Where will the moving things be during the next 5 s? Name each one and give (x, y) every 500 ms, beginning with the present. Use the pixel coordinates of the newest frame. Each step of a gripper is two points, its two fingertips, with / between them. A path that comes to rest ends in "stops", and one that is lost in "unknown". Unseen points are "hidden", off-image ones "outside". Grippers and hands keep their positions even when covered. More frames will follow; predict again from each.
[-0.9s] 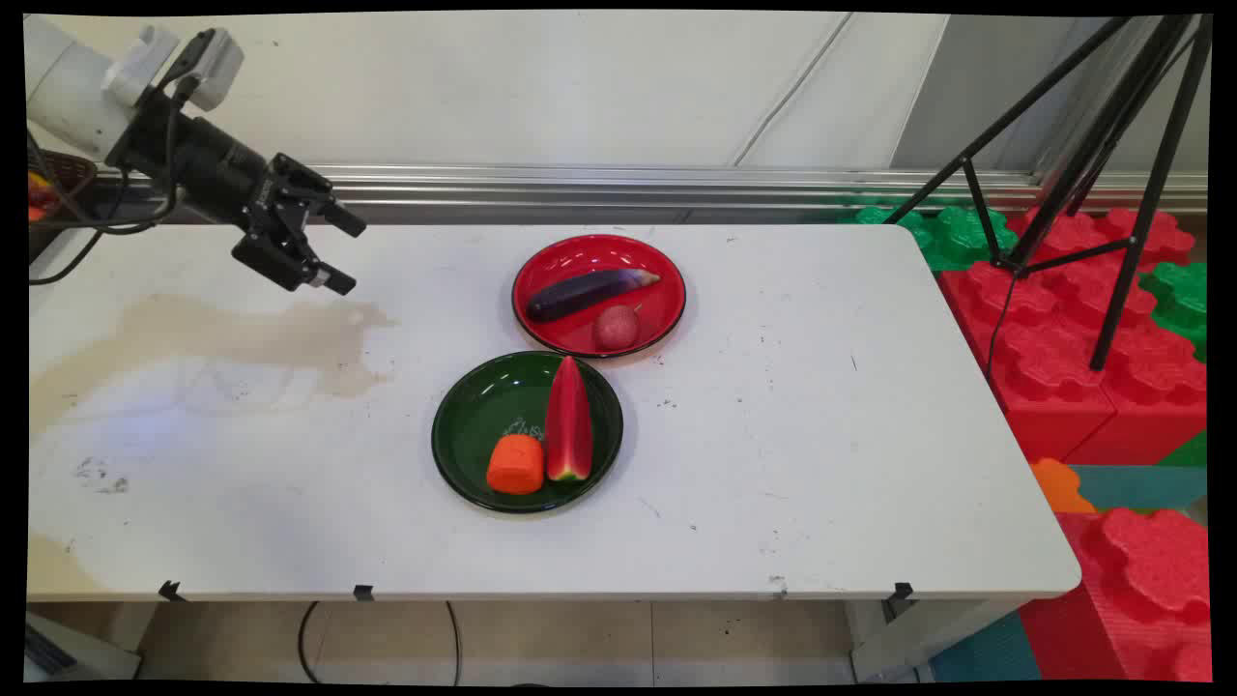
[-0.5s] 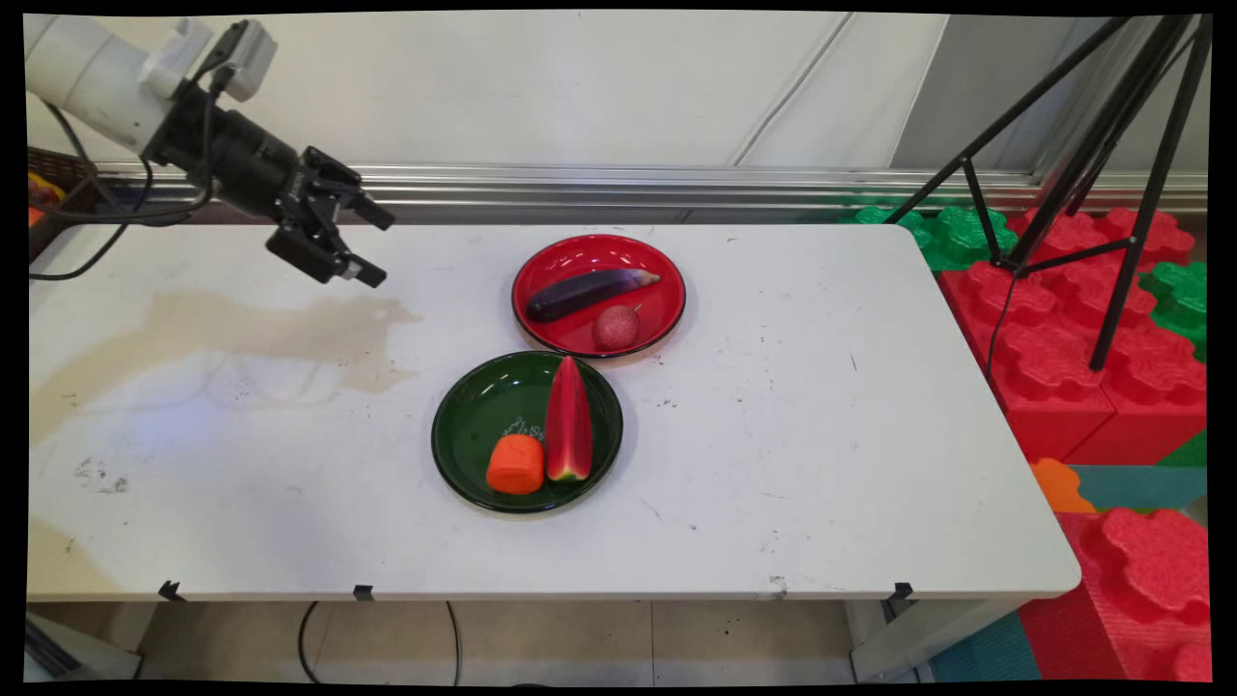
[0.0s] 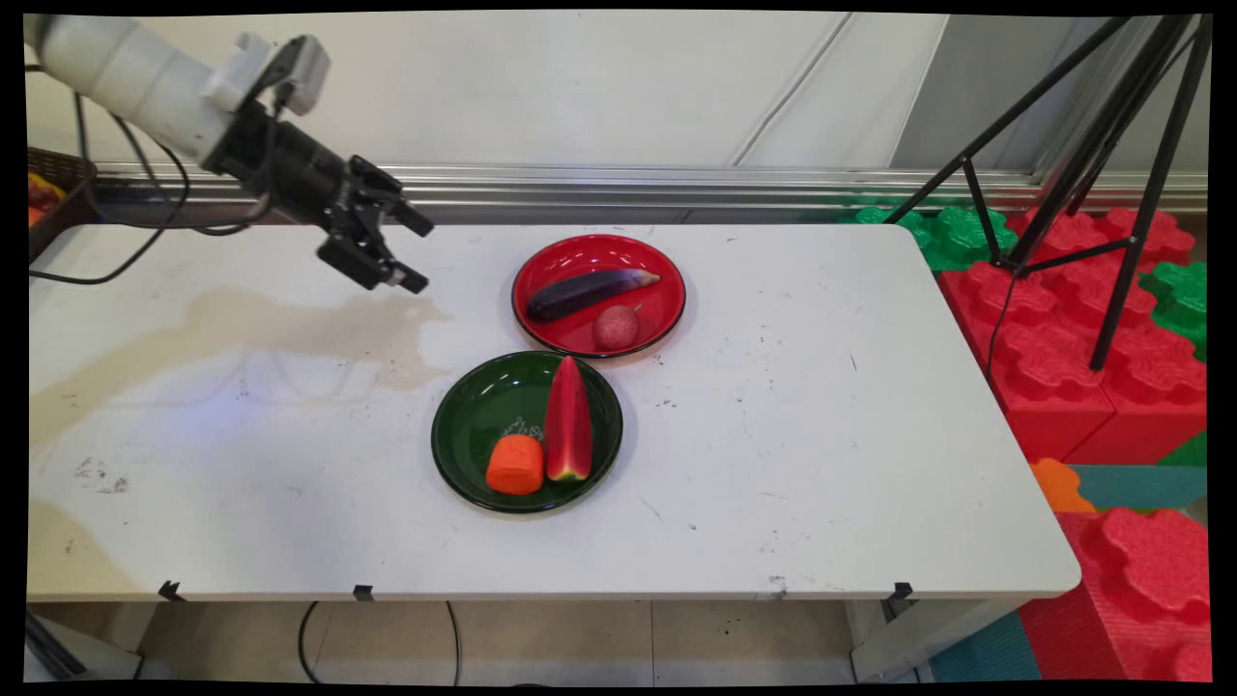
purple eggplant: (588, 292) (588, 292) (588, 292) (588, 292) (588, 292) (588, 292) (588, 292) (592, 294) (593, 292) (592, 283) (576, 262)
black robot gripper: (425, 286)/(429, 230) (472, 292)/(473, 237) (507, 297)/(505, 243) (527, 302)/(525, 250) (539, 308)/(540, 261) (552, 314)/(556, 268) (559, 310)/(563, 271) (564, 303)/(569, 276) (564, 300)/(570, 276) (561, 291)/(567, 267) (545, 271)/(551, 250)

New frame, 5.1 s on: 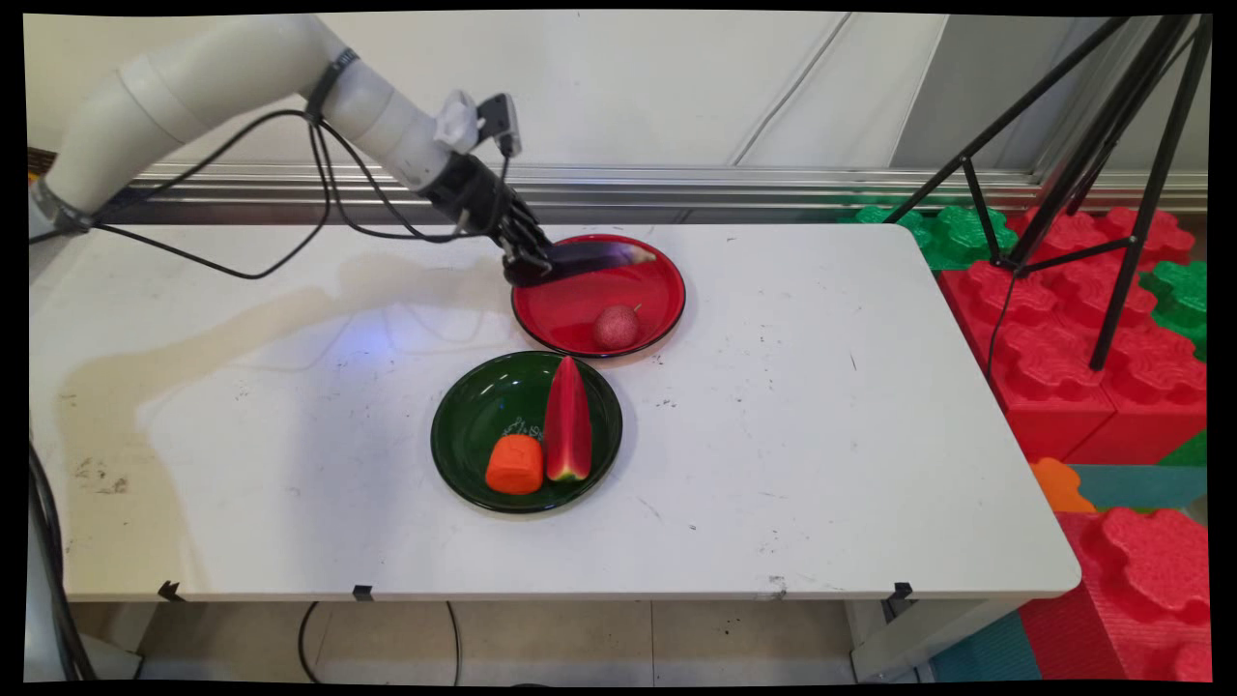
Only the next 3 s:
purple eggplant: (574, 259) (545, 242) (502, 228) (448, 240) (412, 273) (405, 299) (412, 313)
black robot gripper: (543, 269)/(549, 247) (511, 250)/(517, 229) (466, 236)/(474, 215) (410, 246)/(419, 223) (379, 280)/(390, 255) (373, 307)/(386, 282) (379, 321)/(390, 296)

